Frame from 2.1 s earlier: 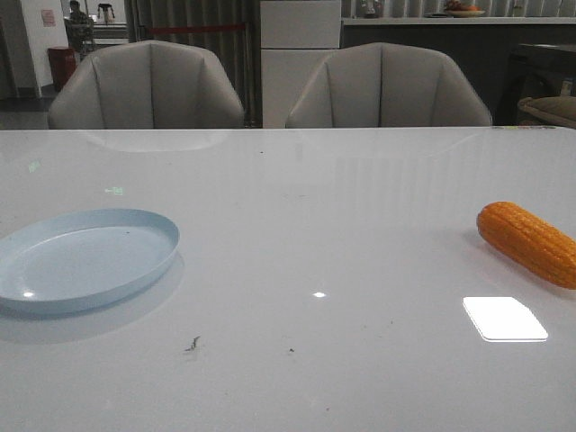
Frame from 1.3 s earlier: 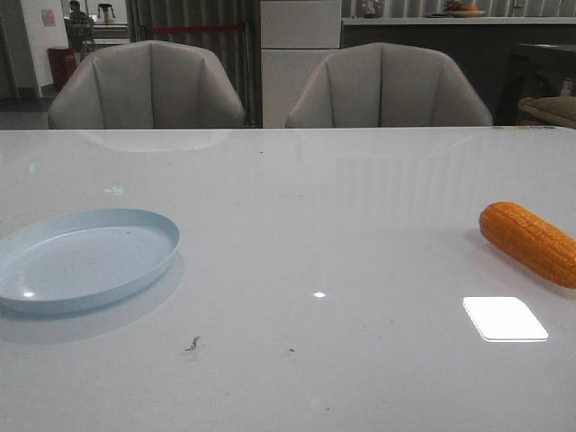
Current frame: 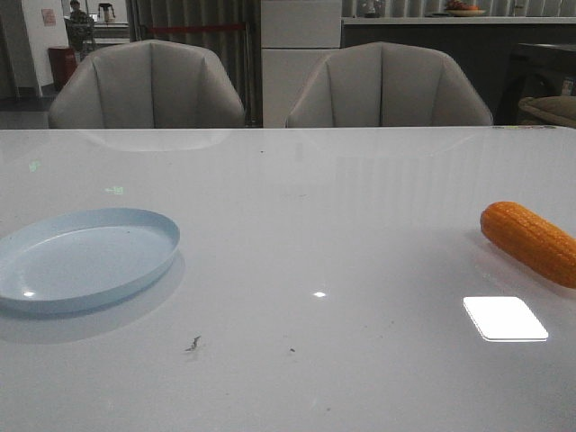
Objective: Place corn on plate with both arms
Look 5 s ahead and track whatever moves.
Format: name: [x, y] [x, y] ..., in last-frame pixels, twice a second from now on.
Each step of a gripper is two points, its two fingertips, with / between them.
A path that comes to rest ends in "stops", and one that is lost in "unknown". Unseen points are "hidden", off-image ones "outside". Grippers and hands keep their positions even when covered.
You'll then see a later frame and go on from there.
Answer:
light blue plate: [81, 260] [81, 260] [81, 260] [81, 260] [81, 260] [83, 258] [91, 232] [131, 192] [207, 224] [282, 256] [275, 259]
robot's left gripper: outside outside outside outside outside/[24, 239] outside/[10, 272] outside/[10, 261] [37, 135]/[49, 132] [187, 159]/[198, 156] [197, 243]/[208, 242] [183, 245]/[208, 244]

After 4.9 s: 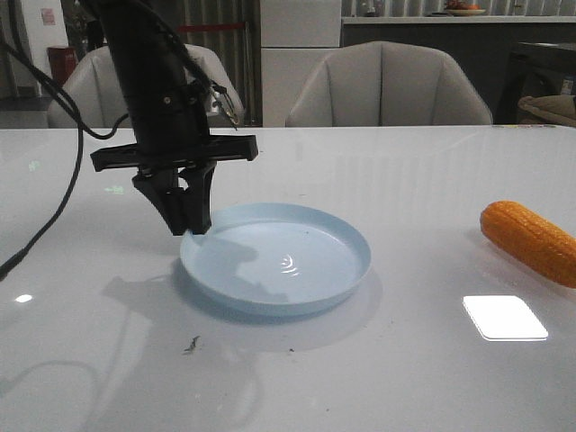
orange corn cob: [534, 245] [534, 245] [534, 245] [534, 245] [534, 245] [534, 245] [534, 245] [537, 246] [526, 215] [400, 153] [309, 191]
robot's left gripper: [189, 244]/[204, 243] [183, 220]/[214, 222] [132, 69]/[165, 77] outside outside outside outside stops
robot's right gripper: outside outside outside outside outside [566, 63]/outside [527, 163]/outside [519, 204]/[565, 206] [506, 178]/[548, 179] [368, 85]/[405, 86] [269, 170]/[306, 167]

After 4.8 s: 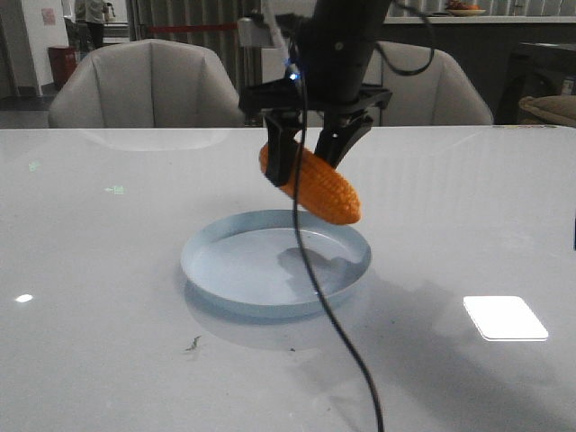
orange corn cob: [311, 183] [306, 206] [302, 230] [298, 248] stops
robot's right gripper: [286, 137]/[323, 135] [271, 204]/[309, 200] [269, 206]/[310, 202] [257, 152]/[301, 150] [263, 22]/[311, 27] outside outside stops

